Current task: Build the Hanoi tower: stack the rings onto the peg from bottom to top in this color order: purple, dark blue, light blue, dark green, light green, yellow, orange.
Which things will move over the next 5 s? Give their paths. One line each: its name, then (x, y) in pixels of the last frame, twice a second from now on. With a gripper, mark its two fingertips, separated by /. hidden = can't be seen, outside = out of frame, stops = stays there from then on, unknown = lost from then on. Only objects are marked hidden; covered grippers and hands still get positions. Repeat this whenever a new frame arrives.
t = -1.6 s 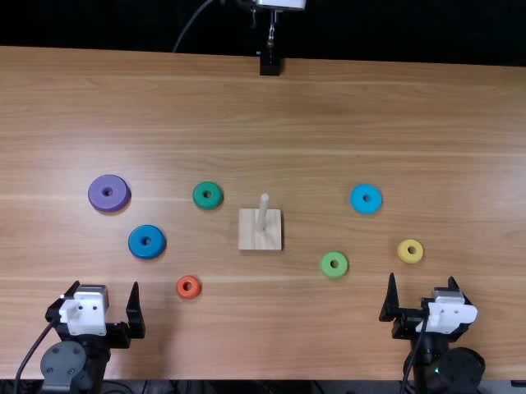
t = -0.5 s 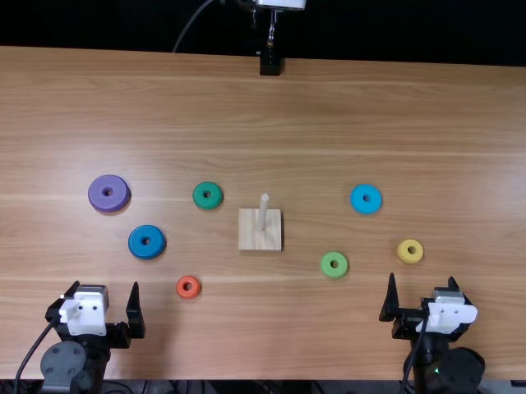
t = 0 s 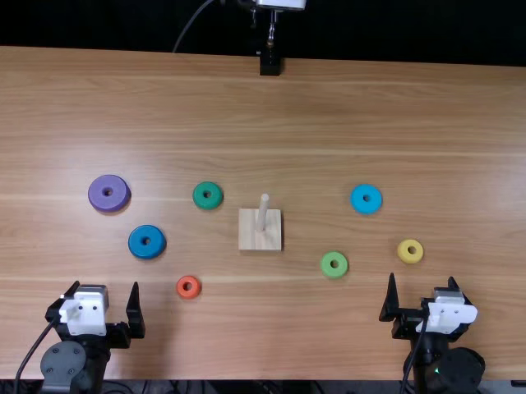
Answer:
robot's left gripper: (83, 282)/(137, 284) (83, 282)/(138, 284) (86, 265)/(141, 269) (48, 208)/(109, 204) (54, 203)/(110, 194) (59, 198)/(110, 201) (71, 191)/(120, 197) (81, 180)/(129, 188) (83, 180)/(131, 188) (85, 185)/(132, 193) (86, 188)/(133, 196)

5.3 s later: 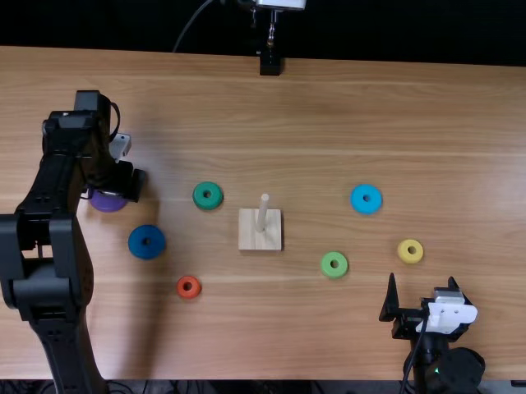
purple ring: (109, 193) (110, 193) (111, 192) (110, 191) (99, 172) hidden (120, 180) (145, 171) (204, 182) hidden hidden
robot's left gripper: (86, 189)/(132, 196) (86, 192)/(132, 199) (90, 199)/(129, 204) (90, 198)/(128, 203) (78, 176)/(119, 182) (93, 172)/(135, 178) (95, 193)/(141, 200) (114, 180)/(164, 190) (178, 187)/(224, 203) (224, 193)/(268, 211) (237, 195)/(279, 213)

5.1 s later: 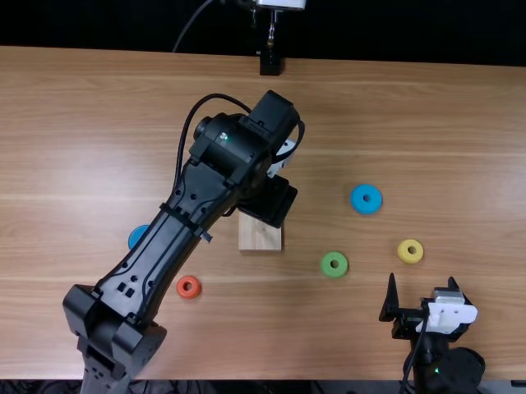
robot's left gripper: (237, 195)/(279, 213) (242, 198)/(283, 218) (242, 198)/(283, 217) (242, 200)/(283, 218) (240, 200)/(285, 221) (240, 182)/(288, 202) (203, 103)/(261, 119) (105, 158)/(167, 162) (98, 231)/(154, 230) (108, 242)/(160, 245) (115, 236)/(165, 239)

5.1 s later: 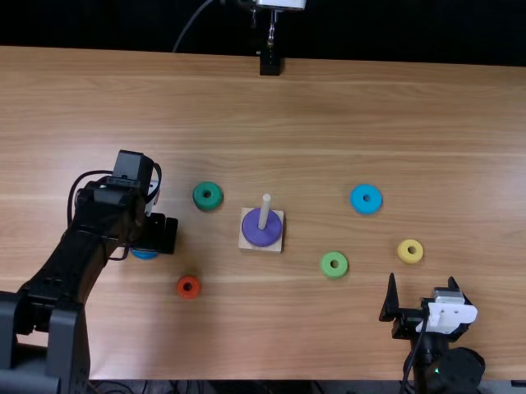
dark blue ring: (147, 242) (148, 240) (148, 239) (146, 237) (143, 234) (146, 212) (195, 198) (232, 190) (252, 193) (260, 198) (264, 199)
robot's left gripper: (116, 238)/(165, 242) (119, 243)/(166, 247) (128, 241)/(169, 244) (132, 236)/(166, 238) (125, 232)/(163, 234) (128, 204)/(169, 208) (178, 184)/(219, 192) (220, 175)/(261, 185) (236, 181)/(276, 193) (244, 185)/(284, 197) (248, 187)/(288, 198)

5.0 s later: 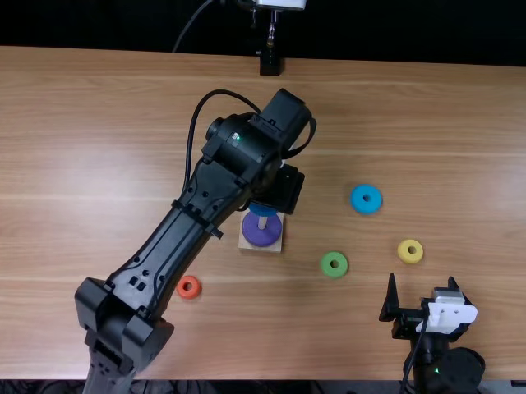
dark blue ring: (264, 199) (264, 208) (263, 218) (263, 224) stops
robot's left gripper: (248, 187)/(288, 198) (250, 191)/(289, 203) (245, 191)/(293, 206) (247, 156)/(299, 169) (136, 134)/(195, 134) (75, 220)/(132, 214) (80, 269)/(136, 268) (80, 275)/(134, 273) stops

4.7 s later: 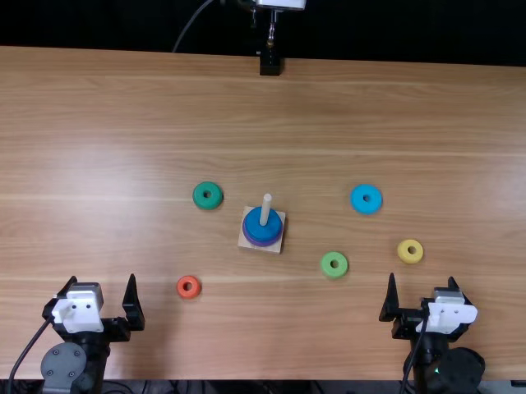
robot's right gripper: (392, 275)/(448, 277) (393, 275)/(448, 277) (395, 272)/(452, 274) (446, 234)/(520, 240) (410, 183)/(481, 176) (375, 172)/(430, 179) (356, 201)/(406, 207) (349, 211)/(396, 210) (344, 199)/(391, 196) (341, 197)/(386, 194) (340, 197)/(384, 194)

